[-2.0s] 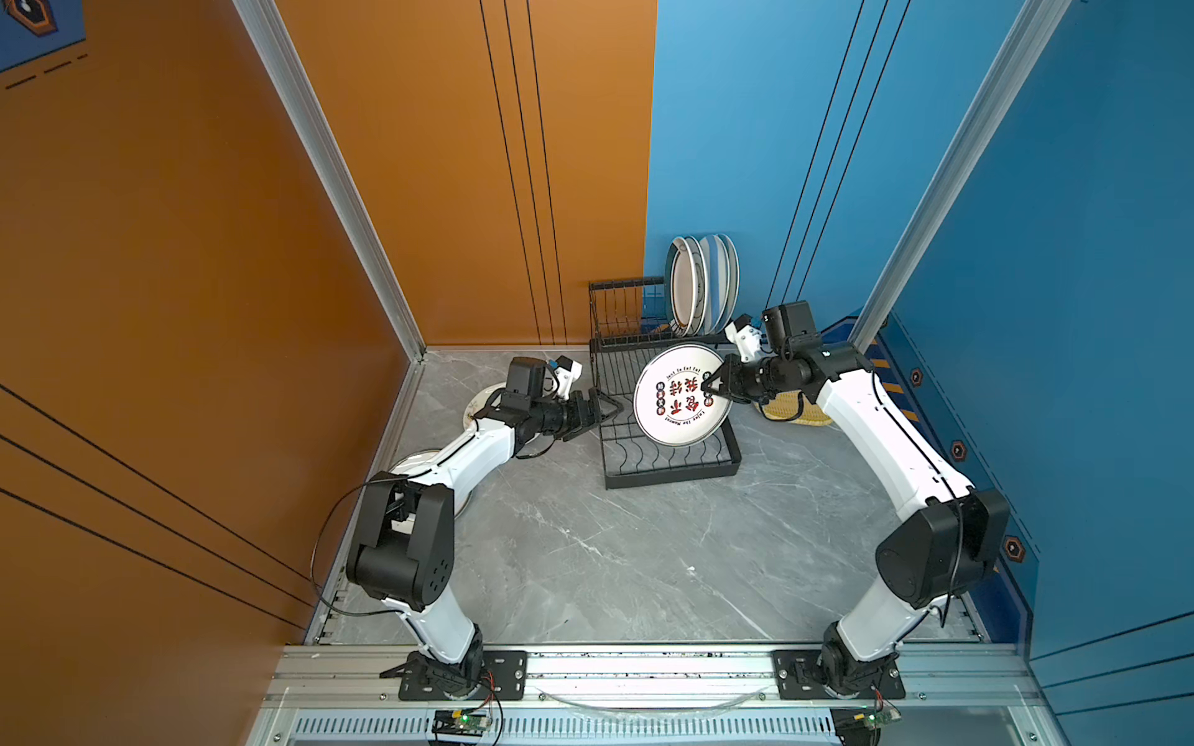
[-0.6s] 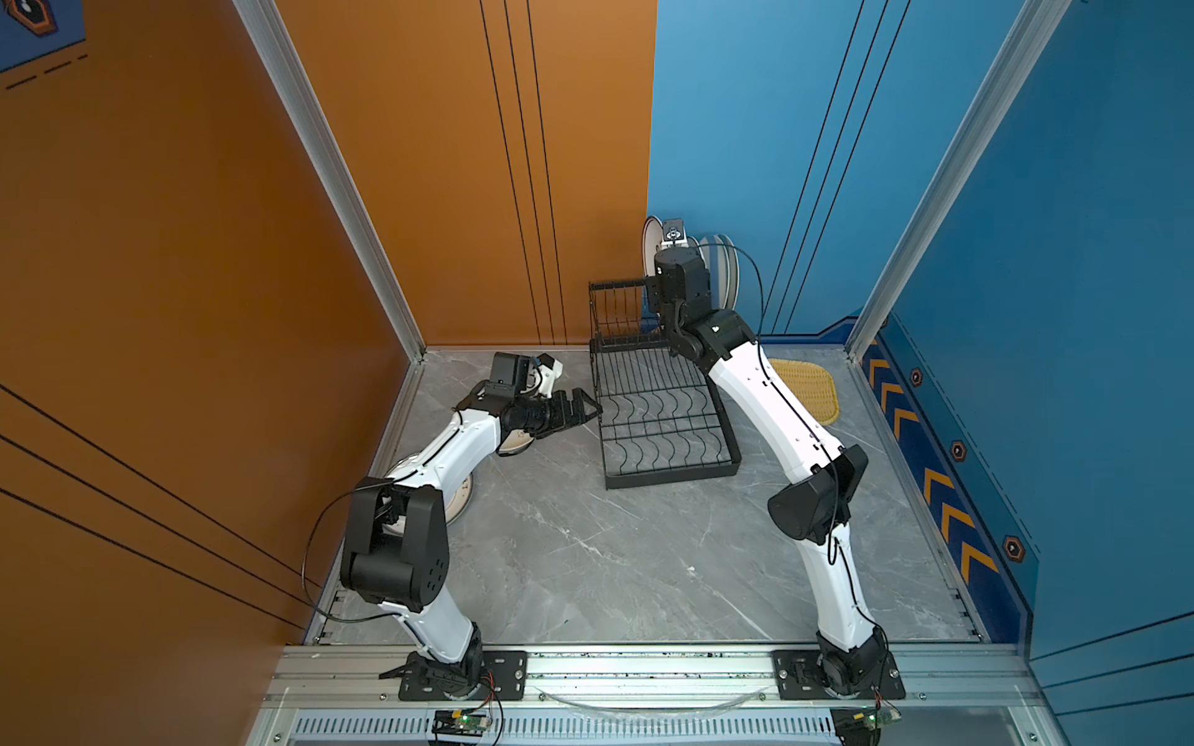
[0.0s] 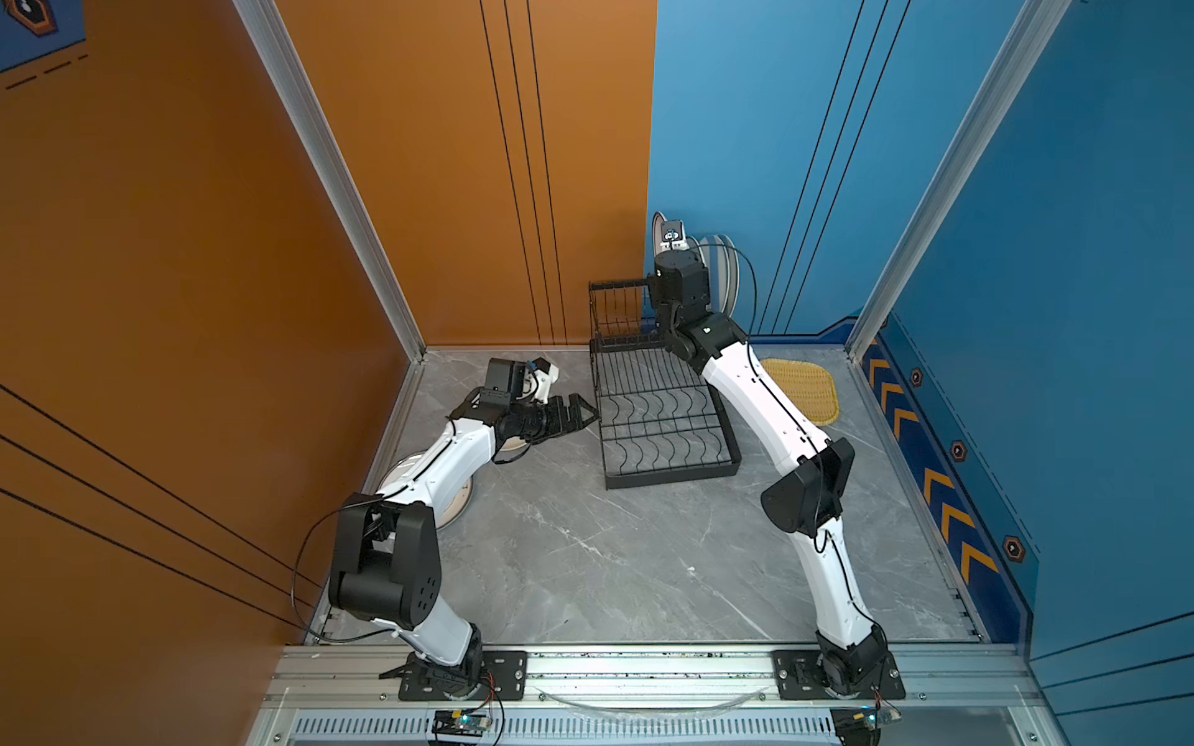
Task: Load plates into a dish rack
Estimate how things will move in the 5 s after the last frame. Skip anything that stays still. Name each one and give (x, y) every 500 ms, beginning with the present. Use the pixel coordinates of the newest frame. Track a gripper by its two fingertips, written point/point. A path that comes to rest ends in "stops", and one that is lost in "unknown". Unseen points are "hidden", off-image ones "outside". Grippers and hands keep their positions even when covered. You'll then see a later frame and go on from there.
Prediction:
robot's left gripper: (565, 426)/(597, 415) (563, 431)/(596, 419) (562, 431)/(595, 420) (560, 432)/(593, 421) (557, 435)/(591, 424) (559, 436)/(593, 425) (569, 441)/(603, 432) (576, 445)/(611, 435) stops
robot's right gripper: (681, 262)/(686, 261) (683, 270)/(688, 270) (681, 281)/(686, 281) (671, 283)/(688, 282) (681, 279)/(711, 277) (731, 317)/(766, 320) (813, 359)/(841, 374) (830, 397)/(849, 420) (829, 398)/(842, 423) (829, 404)/(837, 428) (824, 402)/(830, 423)

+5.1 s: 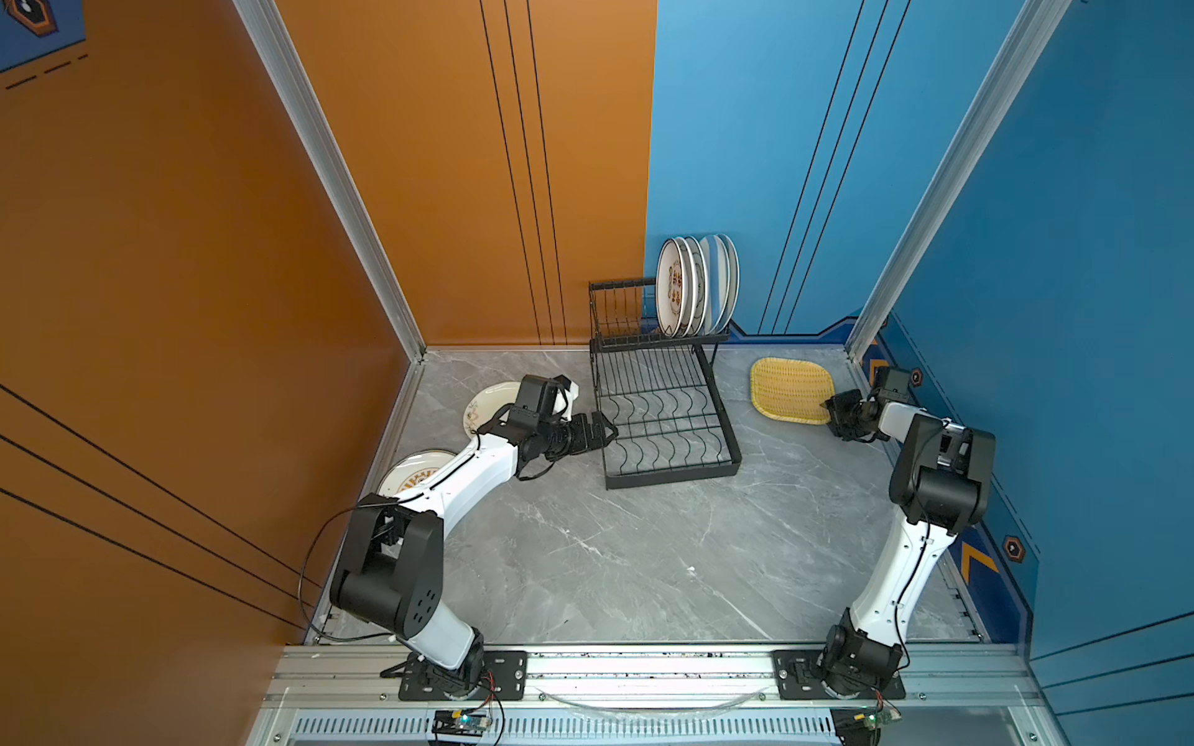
yellow woven square plate: (791, 390) (789, 379) (787, 386) (788, 390) (790, 392) (798, 379) (772, 397) (732, 417) (709, 420) (693, 418) (685, 428)
robot's left gripper: (582, 443)/(617, 433) (584, 438)/(620, 428) (587, 439)/(622, 429) (588, 439)/(624, 430) (596, 436)/(630, 428) (610, 433)/(641, 425) (631, 430)/(659, 422) (650, 424)/(674, 414) (662, 419)/(677, 410) (666, 408)/(668, 406) (656, 418)/(657, 417)
robot's right gripper: (822, 405)/(827, 421) (820, 404)/(821, 407) (820, 408)/(820, 412) (823, 403)/(823, 407) (823, 404)/(824, 408) (836, 396)/(837, 399) (820, 410)/(820, 413) (779, 434)/(779, 437) (750, 434)/(751, 436) (739, 441)/(740, 444) (745, 421)/(750, 435)

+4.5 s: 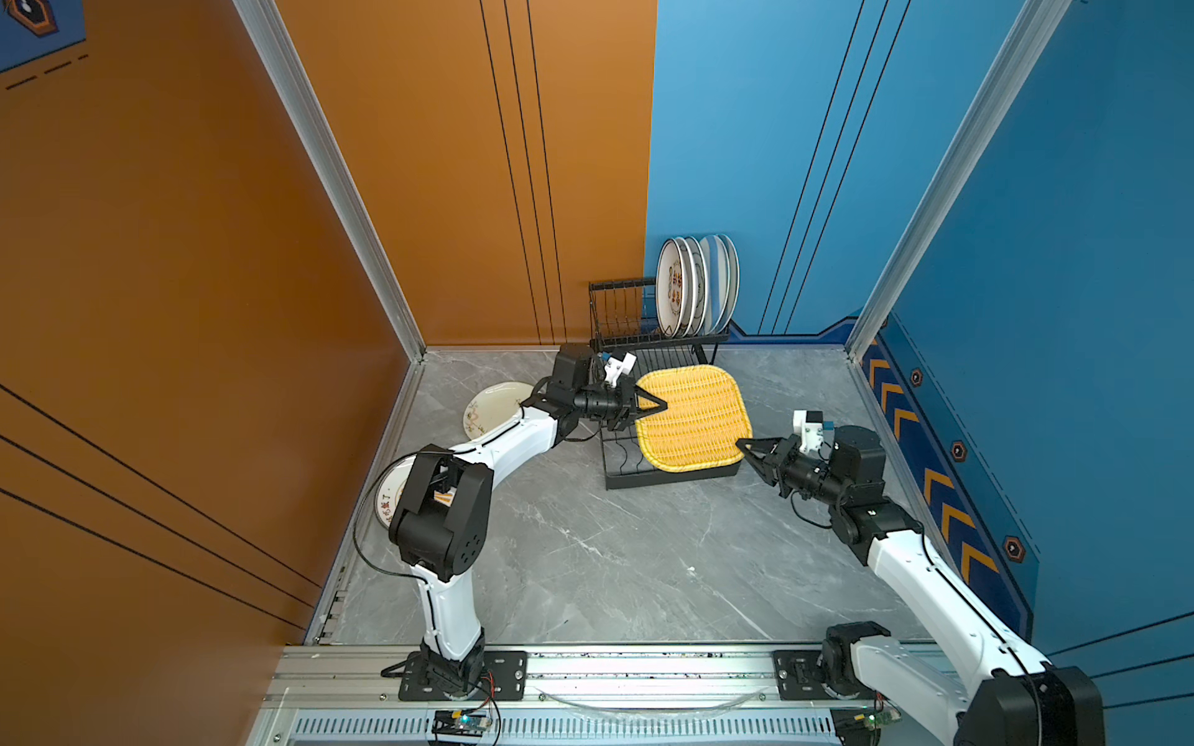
yellow woven square plate: (692, 418) (685, 429) (677, 436) (677, 437) (677, 438) (679, 437) (684, 412) (676, 354) (658, 307) (658, 287) (657, 268)
robot's left gripper: (666, 409)/(667, 407) (655, 419)/(657, 417) (651, 424)/(652, 422) (650, 423)/(651, 421) (651, 425)/(653, 423) (649, 426)/(651, 421) (602, 416)/(616, 402) (576, 423)/(600, 407) (569, 423)/(597, 407) stops
robot's right gripper: (738, 443)/(739, 446) (743, 419)/(747, 433) (727, 416)/(734, 426) (706, 429)/(714, 438) (700, 425)/(704, 429) (695, 429)/(696, 430) (709, 405)/(712, 406) (698, 346)/(702, 346) (675, 289)/(680, 289) (667, 276)/(671, 276) (666, 267)/(670, 268)

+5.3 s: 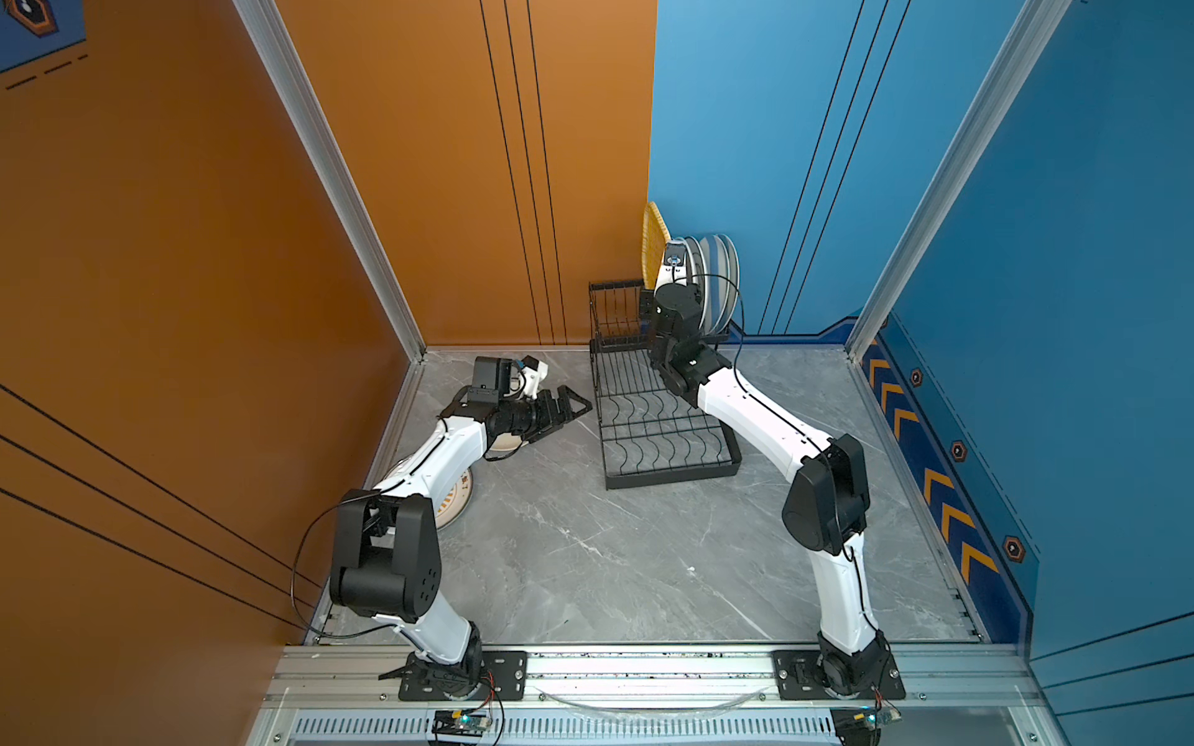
yellow woven square plate: (657, 257) (657, 268) (658, 278) stops
cream floral plate: (506, 416) (506, 416) (506, 416) (506, 416) (506, 416) (506, 416) (506, 416) (506, 416) (507, 417) (517, 424) (535, 442)
robot's left gripper: (562, 423)/(590, 406) (562, 424)/(590, 407) (561, 423)/(589, 406) (560, 423)/(589, 406) (557, 421)/(587, 405) (523, 408)/(558, 391) (500, 386)/(532, 374) (480, 379)/(508, 370) (477, 388)/(504, 377) (496, 389)/(522, 378) (531, 403)/(556, 395)
robot's right gripper: (671, 268)/(675, 269) (673, 276)/(677, 276) (671, 282)/(676, 283) (663, 279)/(680, 281) (679, 263)/(709, 267) (681, 318)/(720, 321) (699, 381)/(747, 388) (706, 405)/(754, 412) (711, 405)/(760, 413) (711, 403)/(759, 412) (717, 412)/(765, 421)

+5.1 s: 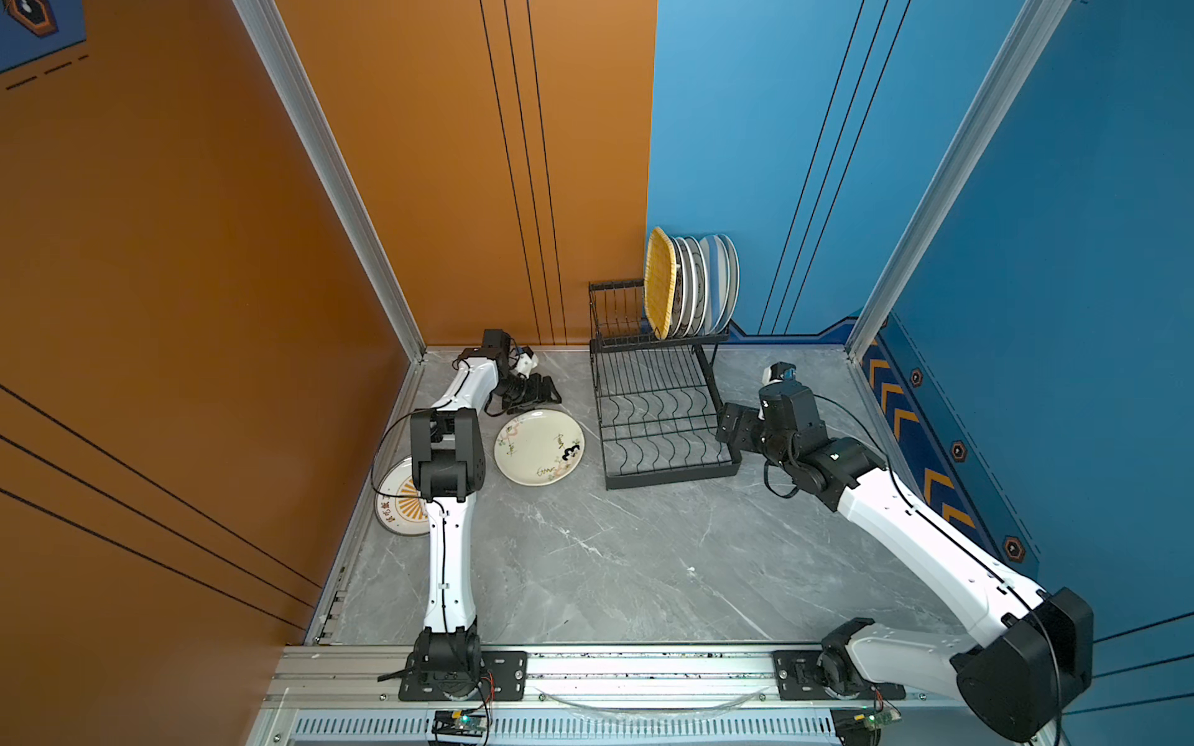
cream floral plate: (539, 448) (553, 487) (567, 526) (575, 545) (576, 548) (578, 548) (603, 542) (622, 545) (631, 548) stops
robot's left gripper: (536, 408)/(561, 401) (550, 445)/(576, 439) (557, 476)/(582, 471) (553, 502)/(587, 494) (522, 529)/(558, 509) (529, 553)/(555, 538) (548, 549)/(557, 545) (578, 546)/(580, 545) (585, 547)/(587, 545) stops
robot's right gripper: (720, 414)/(768, 424) (722, 424)/(770, 435) (721, 429)/(768, 438) (708, 438)/(755, 446) (680, 466)/(722, 469) (660, 484)/(697, 484) (658, 482)/(693, 483) (658, 493)/(690, 494) (666, 529)/(691, 531) (655, 535)/(673, 537) (655, 535)/(669, 538)

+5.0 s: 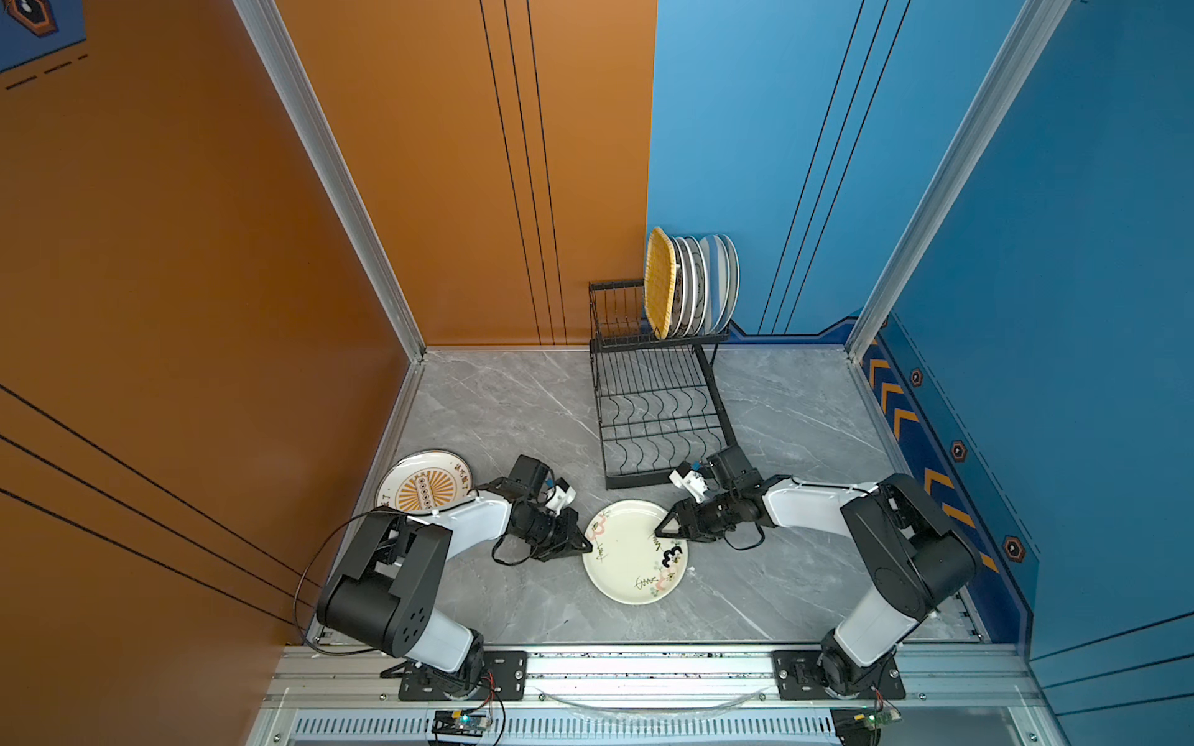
cream floral plate: (634, 552) (638, 550) (641, 550) (645, 534) (647, 500) (649, 467) (652, 447) (656, 430) (660, 413) (652, 358) (632, 310)
robot's left gripper: (590, 551)/(592, 550) (593, 549)/(595, 548) (594, 551)/(597, 550) (598, 522)/(617, 513) (602, 496)/(619, 484) (620, 453)/(623, 451) (621, 443)/(623, 440) (617, 439)/(620, 434) (583, 437)/(594, 418) (562, 444)/(583, 427) (554, 449)/(581, 431)
robot's right gripper: (655, 535)/(669, 538) (660, 536)/(666, 537) (666, 540)/(670, 541) (675, 522)/(677, 523) (683, 491)/(685, 492) (684, 461)/(685, 463) (672, 433)/(674, 439) (667, 433)/(668, 436) (681, 401)/(685, 403) (673, 336)/(679, 336) (649, 294)/(656, 293)

